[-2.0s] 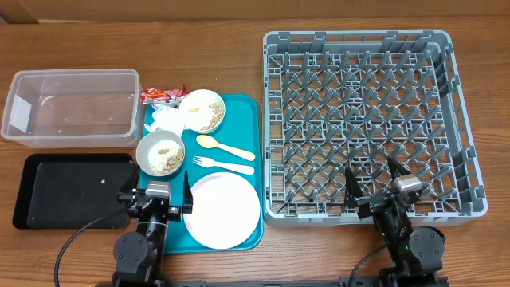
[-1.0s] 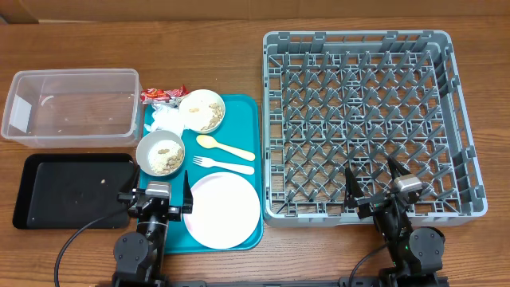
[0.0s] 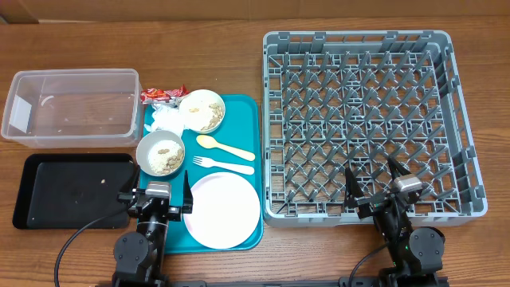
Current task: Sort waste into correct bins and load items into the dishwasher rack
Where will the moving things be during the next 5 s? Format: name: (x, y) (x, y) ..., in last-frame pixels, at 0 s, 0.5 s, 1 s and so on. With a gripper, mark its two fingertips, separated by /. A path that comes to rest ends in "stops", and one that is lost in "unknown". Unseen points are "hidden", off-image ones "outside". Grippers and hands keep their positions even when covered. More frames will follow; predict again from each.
white cup: hidden hidden hidden hidden hidden hidden hidden hidden hidden (273, 147) (279, 156)
robot's left gripper: (141, 167)/(185, 172) (141, 167)/(185, 172) (141, 167)/(185, 172) (143, 167)/(187, 172) (165, 169)/(207, 187) (160, 186)/(203, 189) (172, 195)/(201, 189) (188, 211)/(203, 208) (195, 194)/(195, 194) (240, 134)/(240, 134) (263, 153)/(263, 153)
robot's right gripper: (348, 167)/(389, 158) (342, 170)/(381, 156) (350, 171)/(387, 165) (335, 145)/(370, 148) (345, 134)/(382, 138) (347, 133)/(384, 141) (347, 138)/(384, 147) (347, 140)/(384, 151) (345, 143)/(383, 152) (320, 167)/(345, 152) (317, 191)/(320, 149)

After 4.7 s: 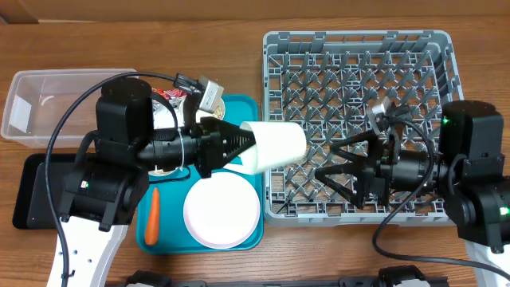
white cup: (273, 147) (283, 162) (294, 178) (295, 174) (310, 158) (365, 174) (387, 185) (384, 192) (378, 198) stops
robot's left gripper: (256, 138)/(256, 138) (270, 160)/(270, 160) (282, 163)/(282, 164) (280, 145)/(288, 175) (231, 152)/(263, 166) (211, 149)/(249, 161) (210, 149)/(248, 161) (210, 151)/(248, 163) (175, 180)/(218, 174) (177, 228)/(202, 214) (186, 231)/(194, 225)
robot's right gripper: (316, 175)/(330, 148) (317, 197)/(315, 148) (310, 194)/(305, 163) (305, 188)/(305, 159) (317, 166)/(333, 147) (376, 165)/(403, 174) (392, 167)/(417, 181) (379, 166)/(411, 182) (365, 137)/(402, 150) (351, 150)/(387, 156) (348, 150)/(384, 156)

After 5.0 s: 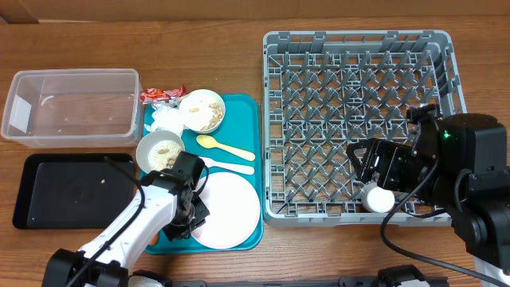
pale pink plate: (222, 210) (228, 178) (235, 147) (259, 159) (265, 153) (270, 148) (322, 119) (390, 95) (416, 92) (417, 95) (418, 99)
robot's left gripper: (186, 230)/(194, 225) (182, 229)/(183, 228) (184, 157)/(184, 157) (228, 155)/(228, 155) (222, 159)/(222, 159) (223, 140)/(223, 140) (206, 141)/(240, 151) (193, 150)/(236, 161) stops
robot's right gripper: (348, 150)/(384, 156) (348, 150)/(384, 156) (339, 151)/(373, 150) (313, 154)/(333, 144) (314, 147)/(339, 139) (306, 163)/(325, 149) (319, 144)/(322, 143) (429, 112)/(434, 113) (436, 94)/(441, 95) (424, 93)/(429, 93) (418, 94)/(446, 95)

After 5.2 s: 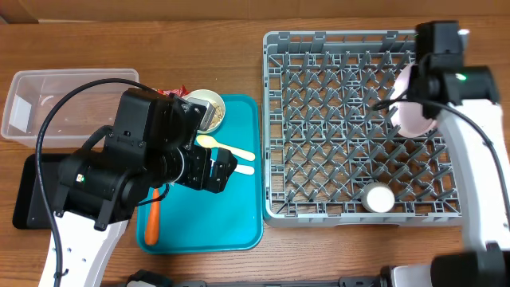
yellow spoon: (224, 147) (224, 147) (224, 147) (224, 147) (224, 147) (224, 148) (226, 150) (231, 156) (234, 135) (253, 118) (278, 120)
robot's left gripper: (192, 152)/(235, 164) (164, 156)/(210, 154) (182, 177)/(211, 172) (102, 205)/(147, 179) (70, 241)/(118, 209) stops
robot's right gripper: (431, 81)/(463, 85) (410, 92)/(450, 94) (364, 135)/(397, 129) (268, 133)/(294, 120) (229, 149)/(244, 135) (229, 156)/(240, 144) (233, 154)/(237, 149) (239, 161)/(241, 158) (230, 132)/(233, 129) (276, 101)/(280, 100) (273, 130)/(289, 127)

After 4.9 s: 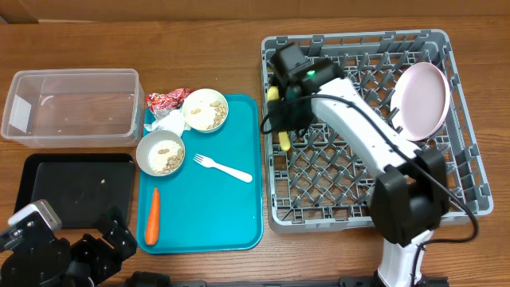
yellow spoon: (278, 117) (276, 133) (275, 139) stops
white fork: (223, 168) (223, 168) (223, 170) (223, 173) (246, 152) (274, 117) (284, 133) (285, 139) stops
robot's left gripper: (69, 241)/(118, 209) (69, 242)/(118, 209) (69, 242)/(118, 209) (69, 242)/(118, 209) (69, 242)/(118, 209) (69, 242)/(118, 209) (69, 242)/(118, 209) (60, 240)/(111, 208) (65, 229)/(115, 199) (144, 177)/(182, 165) (172, 160)/(197, 155)
robot's right gripper: (278, 127)/(283, 126) (220, 155)/(240, 142) (216, 178)/(229, 162) (228, 176)/(232, 171) (224, 156)/(228, 153) (273, 110)/(279, 109) (274, 133)/(300, 127) (282, 99)/(328, 92) (305, 109)/(354, 98) (307, 119)/(355, 109) (309, 127)/(357, 117)

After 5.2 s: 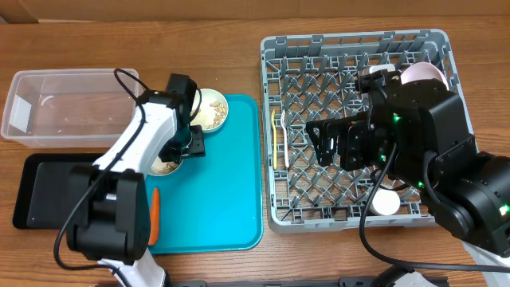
grey bowl: (160, 153) (160, 156) (156, 163) (133, 167) (104, 173) (95, 177) (92, 178) (89, 174) (77, 175) (63, 183) (65, 187)
rice and peanut scraps: (165, 157) (164, 161) (160, 168) (137, 173) (109, 184) (105, 199) (106, 209) stops
robot's left gripper: (177, 158)/(197, 155) (181, 158)/(185, 158) (180, 168)/(180, 168) (140, 150)/(140, 150) (108, 161)/(108, 161) (93, 172)/(93, 172) (95, 174)/(95, 174) (96, 174)/(96, 174) (110, 166)/(110, 166) (114, 159)/(115, 158) (70, 212)/(75, 203)

